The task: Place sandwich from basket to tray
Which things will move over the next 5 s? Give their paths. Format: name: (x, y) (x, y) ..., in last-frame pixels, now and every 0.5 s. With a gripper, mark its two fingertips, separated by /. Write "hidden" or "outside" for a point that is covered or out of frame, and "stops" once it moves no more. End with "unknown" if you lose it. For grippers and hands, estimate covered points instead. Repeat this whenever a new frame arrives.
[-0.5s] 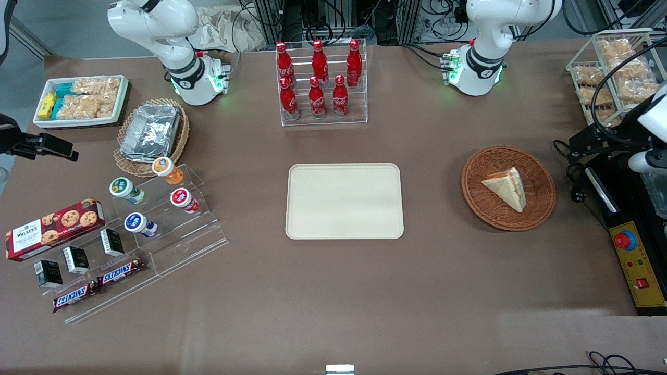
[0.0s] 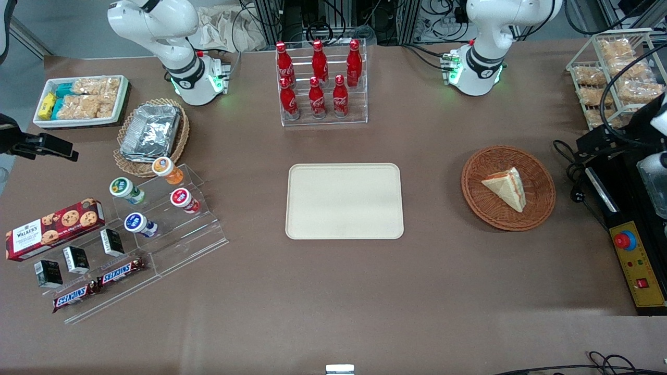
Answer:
triangular sandwich: (507, 189) (507, 189) (507, 189) (507, 189) (507, 189) (507, 189) (507, 189) (509, 189) (513, 190) (536, 175) (567, 153)
gripper: (575, 160)/(619, 161) (588, 162)/(621, 145) (557, 165)/(578, 143) (535, 177)/(549, 153) (519, 189)/(531, 166) (508, 185)/(519, 163) (507, 186)/(517, 165) (507, 185)/(513, 173) (511, 186)/(514, 179) (532, 172)/(536, 166) (563, 147)/(570, 141)

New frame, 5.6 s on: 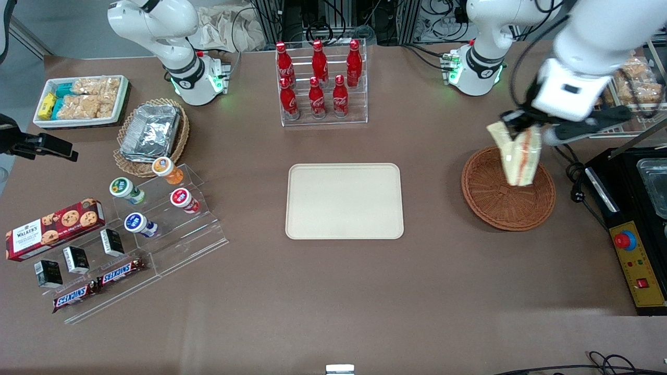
triangular sandwich: (518, 152) (455, 166) (414, 191) (396, 201) (387, 202) stops
gripper: (512, 139)/(522, 135) (451, 147)/(461, 145) (407, 173)/(415, 171) (393, 185)/(401, 184) (385, 191)/(392, 191) (384, 195)/(392, 195) (376, 195)/(402, 194) (375, 196)/(402, 194) (374, 201)/(402, 198) (397, 196)/(430, 186) (472, 166)/(509, 152)

